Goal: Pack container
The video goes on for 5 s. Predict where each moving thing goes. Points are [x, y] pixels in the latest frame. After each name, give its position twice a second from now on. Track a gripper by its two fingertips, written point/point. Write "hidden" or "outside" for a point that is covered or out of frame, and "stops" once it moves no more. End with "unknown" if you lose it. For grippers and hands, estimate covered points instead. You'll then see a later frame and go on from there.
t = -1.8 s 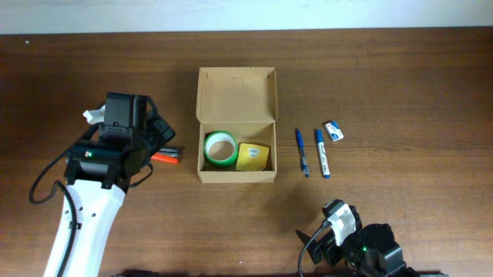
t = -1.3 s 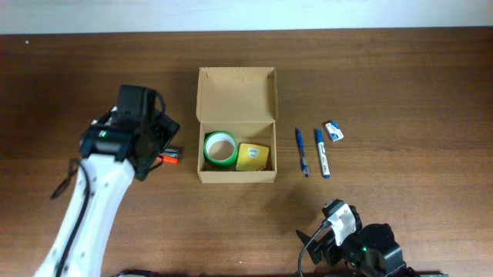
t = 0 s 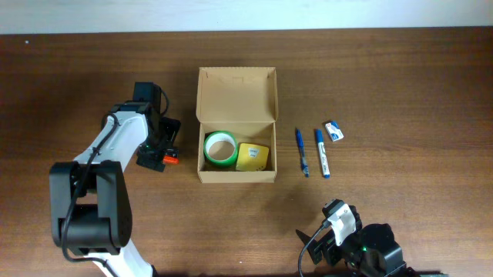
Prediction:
robot's left gripper: [162, 167]/[174, 137] [164, 168]/[174, 142] [169, 161]/[173, 151] [172, 163]/[174, 159] [164, 159]/[167, 154] [162, 114]/[169, 110] [220, 124]/[226, 128] [236, 137]/[239, 142] [238, 136]/[239, 142] [236, 146]/[237, 152] [232, 154]/[233, 159]

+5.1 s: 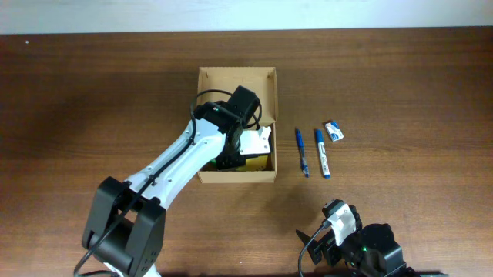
robot's left gripper: [231, 154]/[233, 160] [232, 159]/[233, 165] [227, 155]/[227, 161] [232, 157]/[231, 163] [234, 160]/[234, 166] [235, 154]/[234, 171] [237, 147]/[236, 165] [242, 114]/[242, 143] [238, 100]/[247, 130] [217, 104]/[231, 139] [208, 133]/[221, 168]

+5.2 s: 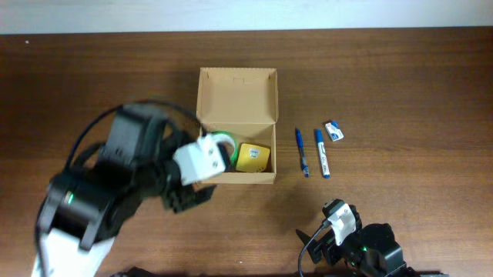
robot's left gripper: [200, 150]/[214, 187] [186, 181]/[205, 218] [180, 182]/[207, 226] [180, 181]/[207, 225] [177, 194]/[203, 237] [166, 191]/[197, 230] [160, 171]/[191, 202] [164, 167]/[194, 194] [166, 157]/[196, 185] [157, 151]/[190, 177] [146, 147]/[183, 168]
robot's right gripper: [298, 231]/[325, 207] [294, 218]/[321, 205] [294, 213]/[313, 209] [309, 204]/[339, 203] [320, 160]/[365, 159] [343, 142]/[385, 150] [329, 124]/[363, 139] [326, 104]/[352, 128] [327, 106]/[352, 132] [329, 111]/[350, 141] [328, 115]/[346, 145]

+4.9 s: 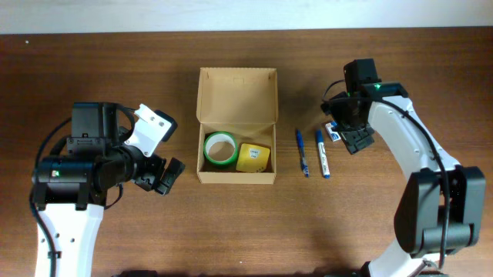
small blue and white box: [334, 131] [334, 131] [334, 131] [334, 131] [334, 131] [335, 124] [336, 104] [287, 93] [261, 118] [235, 138] [219, 151]
robot's right gripper: [329, 115]/[347, 145] [324, 114]/[341, 143] [324, 113]/[341, 142] [328, 117]/[344, 143] [328, 122]/[340, 141] [330, 125]/[338, 138] [331, 99]/[341, 110] [280, 90]/[295, 95] [241, 120]/[257, 121] [230, 133]/[244, 133] [212, 150]/[226, 149]

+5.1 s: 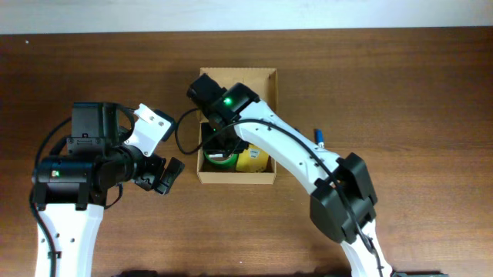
robot's right gripper: [212, 151]/[226, 150] [210, 145]/[228, 144] [206, 144]/[230, 143] [224, 130]/[250, 130] [297, 102]/[327, 105] [318, 111]/[345, 114] [314, 142]/[338, 143] [311, 152]/[331, 153] [310, 150]/[328, 151] [313, 151]/[324, 152] [318, 152]/[319, 152]

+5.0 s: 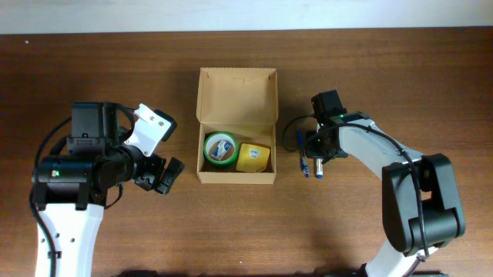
white marker with blue cap: [319, 153] [322, 133] [275, 104] [262, 124] [249, 144] hidden hidden hidden hidden [244, 163] [244, 163]
robot's right gripper: [318, 152]/[319, 152] [320, 129]/[321, 129] [269, 103]/[269, 103] [250, 119]/[251, 119] [241, 144]/[242, 144] [239, 161]/[239, 160] [238, 168]/[238, 168] [237, 172]/[238, 163] [229, 154]/[232, 144] [250, 115]/[260, 107] [304, 113]/[314, 111]

